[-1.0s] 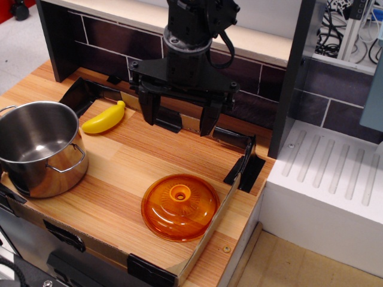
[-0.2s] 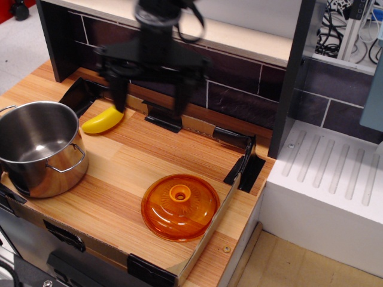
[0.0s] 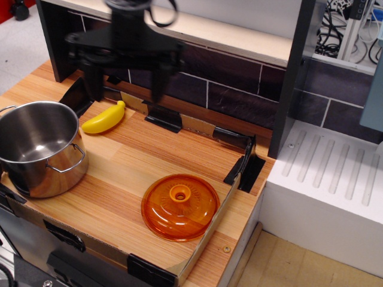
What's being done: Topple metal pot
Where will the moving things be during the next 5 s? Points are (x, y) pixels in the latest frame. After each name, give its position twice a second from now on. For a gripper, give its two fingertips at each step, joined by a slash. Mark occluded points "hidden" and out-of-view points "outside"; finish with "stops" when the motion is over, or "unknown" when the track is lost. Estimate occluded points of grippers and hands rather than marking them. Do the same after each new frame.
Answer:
metal pot: (41, 148) (41, 148) (41, 148) (41, 148) (41, 148) (42, 149) (47, 152) (48, 139) (54, 136) (52, 143) (48, 145)
black robot gripper: (96, 100)/(156, 102) (48, 97)/(104, 101) (0, 94)/(53, 100) (0, 112)/(32, 119) (0, 139)/(26, 148) (0, 152)/(19, 157) (1, 152)/(8, 152) (5, 131)/(11, 130) (16, 121)/(23, 122) (22, 126)/(28, 128) (26, 130)/(31, 134)

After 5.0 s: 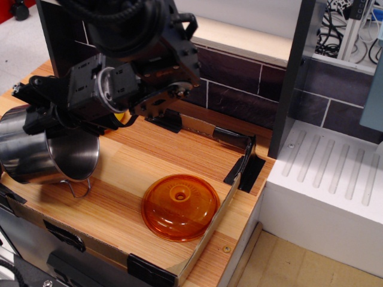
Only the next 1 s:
metal pot: (48, 145) (62, 140) (76, 135)
black robot gripper: (26, 130)/(31, 134) (27, 128)/(61, 138) (28, 127)/(91, 141)

